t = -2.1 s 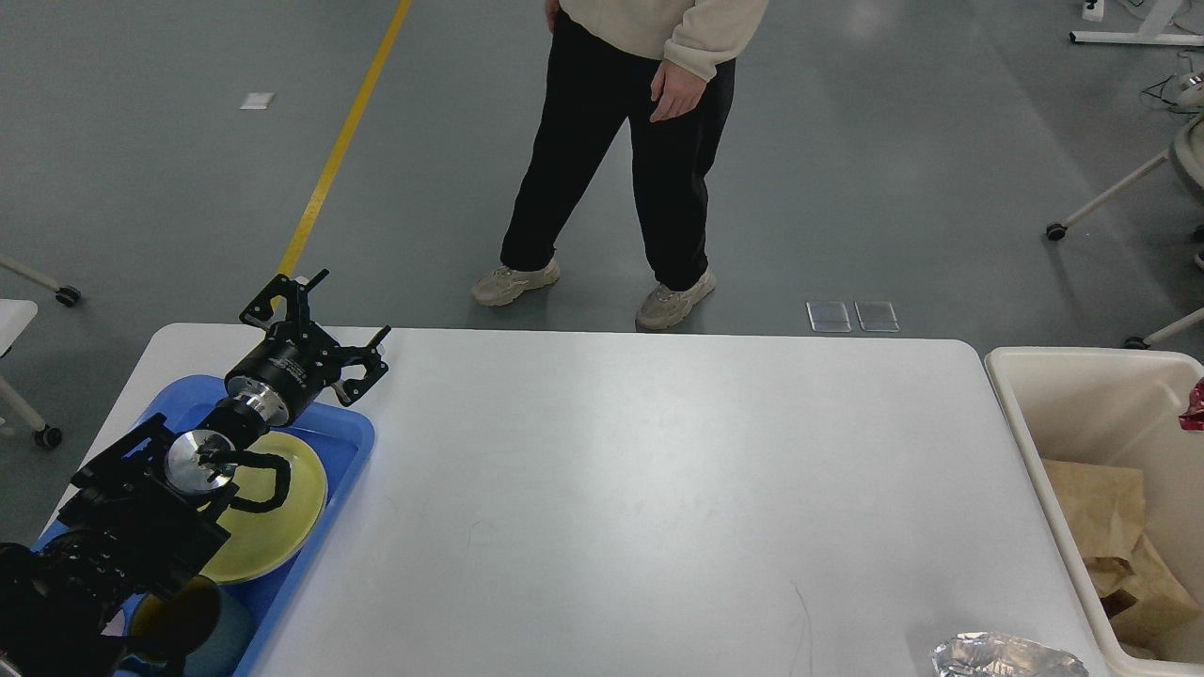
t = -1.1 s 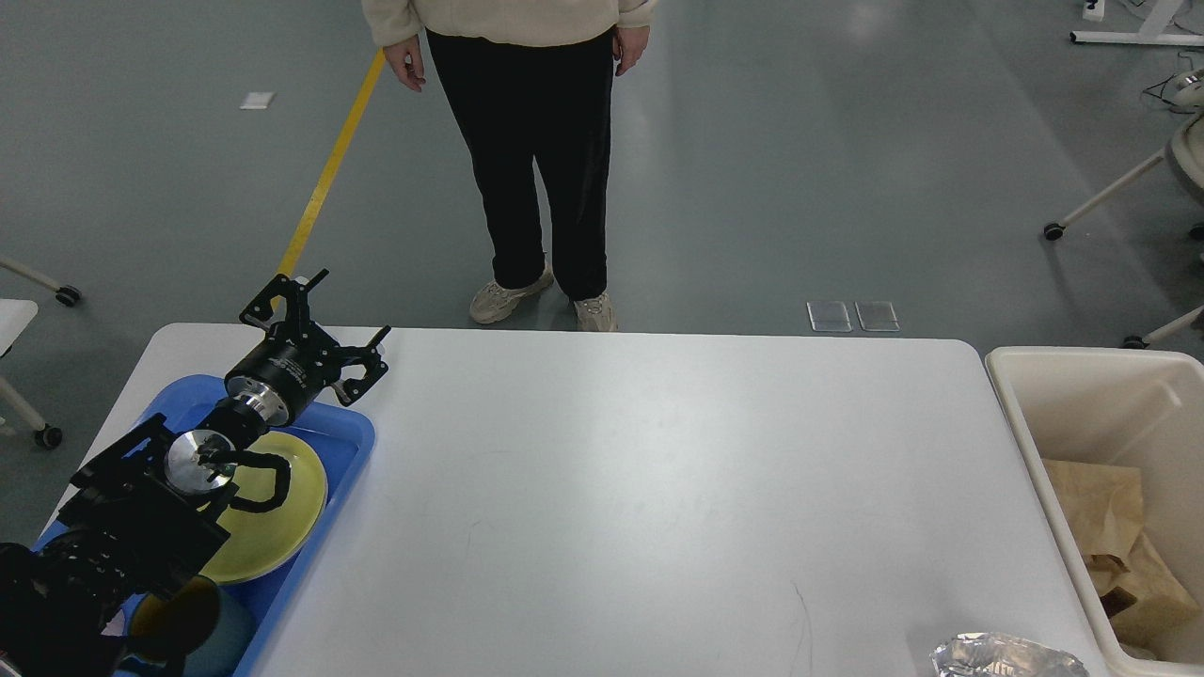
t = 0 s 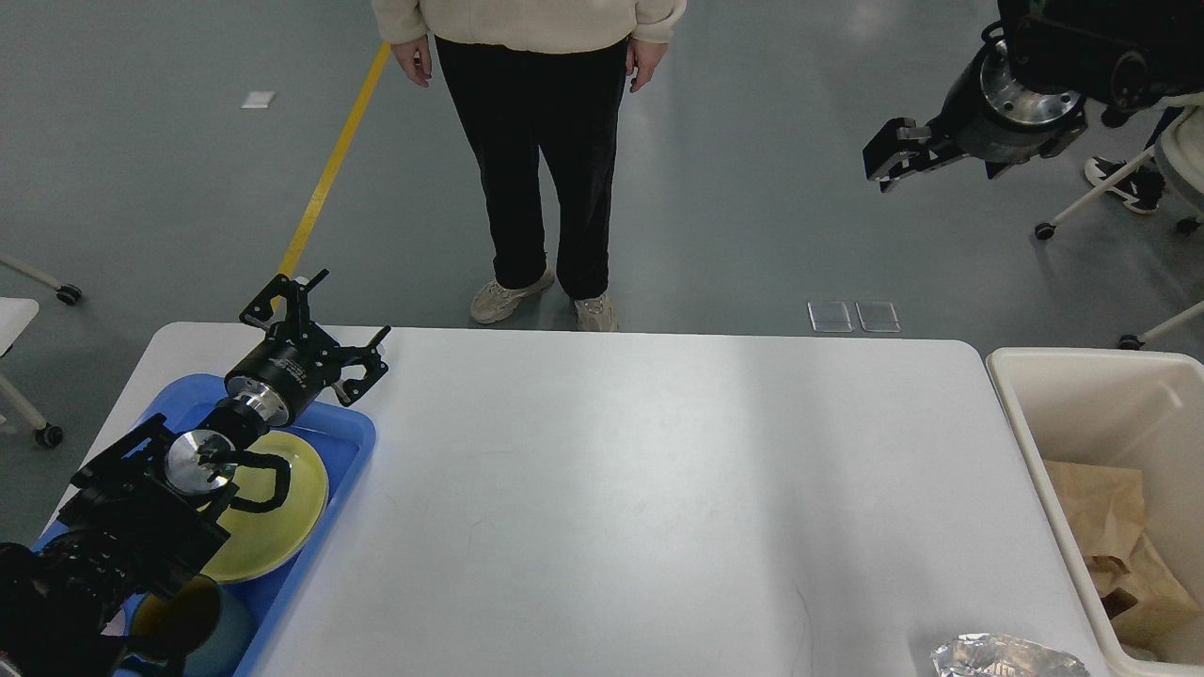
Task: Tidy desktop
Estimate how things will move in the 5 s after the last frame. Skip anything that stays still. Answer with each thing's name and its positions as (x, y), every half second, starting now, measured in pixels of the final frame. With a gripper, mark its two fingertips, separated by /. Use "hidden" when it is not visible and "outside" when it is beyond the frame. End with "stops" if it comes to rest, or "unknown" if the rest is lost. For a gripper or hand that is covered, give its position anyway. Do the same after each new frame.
crumpled aluminum foil: (1008, 664) (1008, 664) (1008, 664) (1008, 664) (1008, 664) (1008, 664) (1008, 663) (1006, 655) (994, 644) (984, 604) (982, 518)
robot's right gripper: (888, 181)/(985, 167) (850, 346)/(942, 332) (912, 467)/(1005, 488) (994, 554)/(1090, 600) (1048, 655)/outside (1030, 666)/outside outside (1048, 669)/outside outside outside (1053, 533)/(1053, 533)

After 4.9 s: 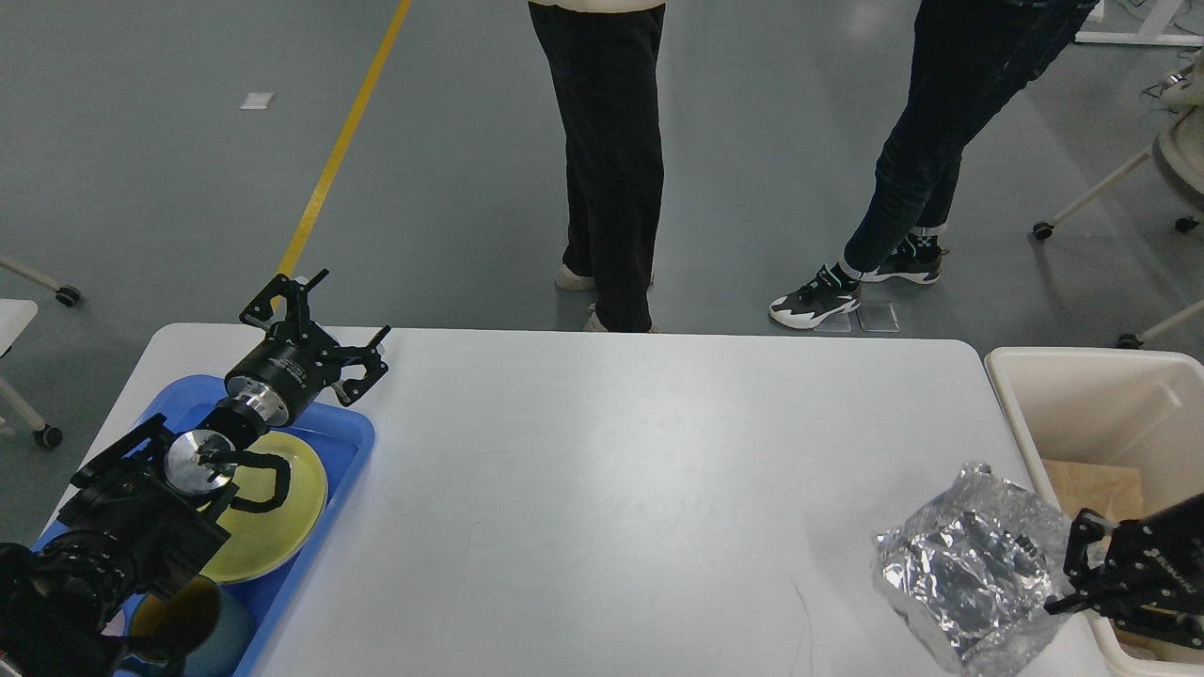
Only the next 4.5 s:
crumpled aluminum foil: (978, 572) (1002, 324) (1071, 263) (1147, 276) (1159, 393) (1126, 456) (1112, 472) (1099, 487) stops
robot's right gripper: (1046, 591)/(1046, 591) (1062, 329)/(1062, 329) (1166, 274)/(1166, 274) outside outside outside outside (1180, 297)/outside (1053, 160)/(1059, 236) (879, 112)/(860, 191)

